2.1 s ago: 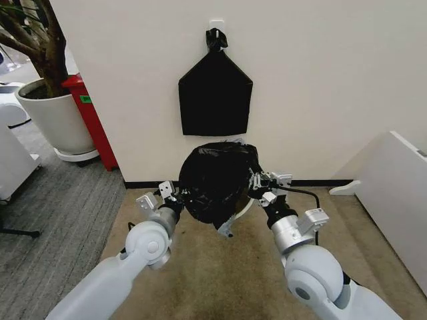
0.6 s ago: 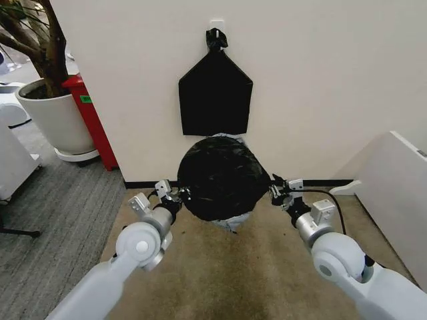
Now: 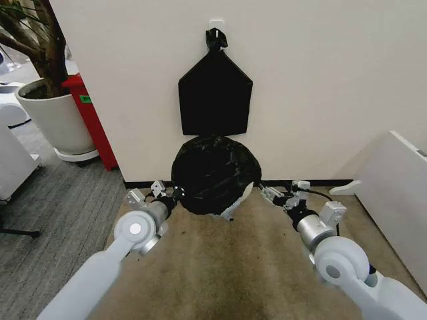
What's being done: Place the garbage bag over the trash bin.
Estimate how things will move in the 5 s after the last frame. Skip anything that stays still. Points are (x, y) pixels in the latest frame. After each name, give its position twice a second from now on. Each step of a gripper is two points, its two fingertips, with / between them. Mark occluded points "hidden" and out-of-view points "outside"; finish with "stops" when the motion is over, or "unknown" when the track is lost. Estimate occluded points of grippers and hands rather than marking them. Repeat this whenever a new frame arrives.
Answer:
black garbage bag: (216, 175) (213, 173) (219, 168) (220, 168) (220, 168) (213, 173) (222, 204) (228, 212) (234, 215) (238, 217) (241, 220)
white trash bin: (213, 177) (211, 175) (218, 171) (220, 171) (222, 170) (216, 175) (222, 203) (232, 207) (238, 211) (241, 214) (245, 216)
robot's left gripper: (186, 187)/(187, 186) (185, 186)/(185, 186) (190, 182)/(191, 182) (191, 180)/(191, 180) (194, 180)/(194, 180) (185, 177)/(185, 177) (194, 185)/(194, 185) (200, 185)/(200, 185) (205, 184)/(205, 184) (211, 190)/(211, 190) (200, 187)/(200, 187)
robot's right gripper: (280, 180)/(261, 179) (261, 199)/(242, 190) (250, 209)/(230, 199) (260, 217)/(241, 206) (266, 220)/(247, 209) (266, 210)/(246, 201) (276, 172)/(255, 168) (273, 179)/(254, 176) (284, 178)/(265, 175) (290, 171)/(272, 167) (286, 168)/(267, 162)

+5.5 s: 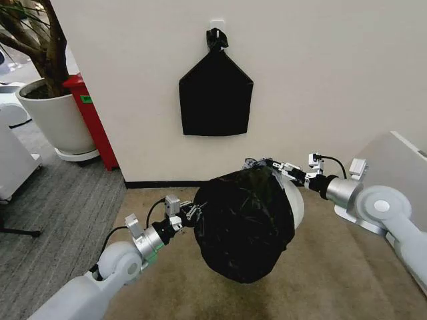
black garbage bag: (245, 223) (237, 215) (230, 207) (223, 201) (223, 197) (223, 195) (223, 193) (222, 192) (223, 192) (223, 193) (227, 196)
white trash bin: (249, 219) (241, 213) (232, 206) (225, 200) (224, 197) (223, 195) (223, 193) (222, 192) (223, 192) (223, 193) (227, 196)
robot's left gripper: (211, 195)/(211, 195) (209, 189)/(209, 189) (201, 188)/(201, 188) (193, 185)/(193, 185) (191, 188)/(191, 188) (190, 187)/(190, 187) (191, 185)/(191, 185) (190, 184)/(190, 184) (191, 182)/(191, 182) (191, 184)/(191, 183) (194, 185)/(194, 185)
robot's right gripper: (285, 168)/(271, 160) (289, 172)/(276, 166) (287, 175)/(275, 172) (284, 160)/(264, 155) (242, 170)/(221, 181) (217, 181)/(209, 183) (222, 188)/(222, 188) stops

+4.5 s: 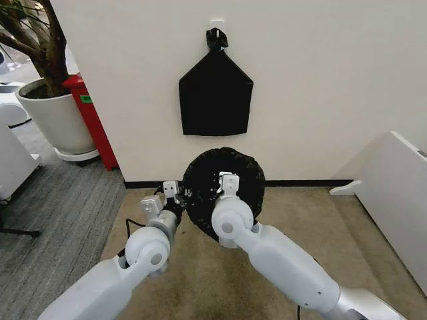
black garbage bag: (223, 193) (227, 196) (227, 199) (228, 200) (225, 200) (226, 201) (228, 204) (228, 202) (225, 199) (225, 195) (224, 193)
white trash bin: (223, 193) (227, 196) (227, 199) (228, 200) (225, 200) (226, 201) (228, 204) (228, 202) (225, 199) (225, 195) (224, 193)
robot's left gripper: (191, 184)/(191, 183) (194, 185)/(194, 185) (193, 187)/(193, 187) (196, 190)/(196, 190) (190, 188)/(190, 188) (193, 191)/(193, 191) (192, 192)/(192, 192) (194, 195)/(194, 195) (192, 189)/(192, 189) (192, 185)/(192, 185) (191, 183)/(191, 183)
robot's right gripper: (220, 186)/(220, 186) (223, 188)/(223, 188) (220, 188)/(220, 188) (222, 189)/(222, 189) (219, 190)/(219, 190) (227, 191)/(227, 191) (221, 191)/(221, 191) (212, 185)/(212, 185) (215, 190)/(215, 190) (219, 197)/(219, 197) (218, 187)/(218, 187)

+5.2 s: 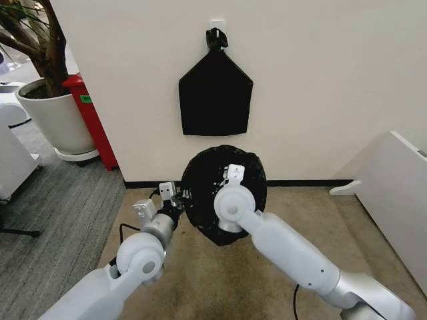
black garbage bag: (224, 193) (228, 195) (225, 196) (228, 196) (220, 194) (215, 184) (220, 183) (226, 185) (227, 189) (230, 188) (231, 197)
white trash bin: (224, 193) (228, 195) (225, 196) (228, 196) (220, 194) (218, 184) (227, 185) (236, 189) (238, 195) (238, 194) (238, 200)
robot's left gripper: (191, 184)/(191, 184) (193, 185)/(193, 184) (191, 185)/(191, 185) (192, 183)/(193, 183) (188, 188)/(188, 188) (187, 185)/(187, 185) (196, 189)/(196, 189) (204, 203)/(204, 203) (205, 206)/(205, 206) (205, 205)/(206, 205) (207, 201)/(207, 201)
robot's right gripper: (223, 185)/(223, 185) (234, 185)/(234, 185) (225, 189)/(225, 189) (232, 199)/(232, 199) (220, 186)/(220, 186) (236, 161)/(230, 160) (288, 192)/(275, 184) (275, 209)/(258, 200) (277, 220)/(257, 209) (288, 226)/(269, 214) (293, 207)/(276, 192)

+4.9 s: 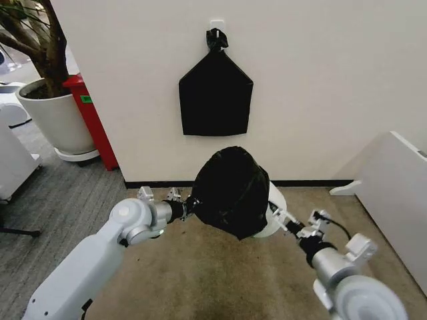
black garbage bag: (232, 192) (227, 219) (231, 232) (236, 231) (232, 218) (228, 220) (225, 222) (223, 225) (224, 228) (224, 232) (224, 234)
white trash bin: (239, 195) (232, 218) (239, 231) (244, 231) (237, 218) (231, 221) (226, 225) (223, 228) (223, 231) (223, 234) (223, 236)
robot's left gripper: (207, 203)/(207, 203) (202, 207)/(202, 207) (206, 207)/(206, 207) (210, 206)/(210, 206) (205, 205)/(205, 205) (194, 221)/(194, 221) (192, 223)/(192, 223) (193, 226)/(193, 226) (192, 231)/(194, 230) (186, 230)/(199, 224) (171, 233)/(194, 222)
robot's right gripper: (290, 214)/(271, 201) (301, 183)/(286, 166) (284, 198)/(265, 189) (291, 200)/(271, 191) (296, 182)/(277, 170) (311, 191)/(289, 178) (312, 203)/(290, 190) (311, 204)/(289, 191) (308, 203)/(287, 190) (310, 202)/(288, 188) (304, 204)/(282, 191)

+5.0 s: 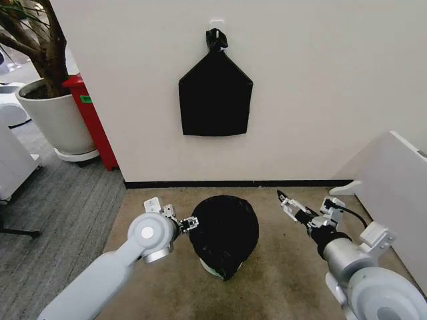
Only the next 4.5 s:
robot's left gripper: (171, 233)/(194, 222) (181, 189)/(202, 184) (142, 176)/(168, 186) (102, 216)/(133, 222) (96, 229)/(129, 232) stops
robot's right gripper: (304, 204)/(282, 191) (306, 212)/(282, 200) (321, 212)/(290, 208) (336, 253)/(303, 250) (335, 243)/(302, 240) stops

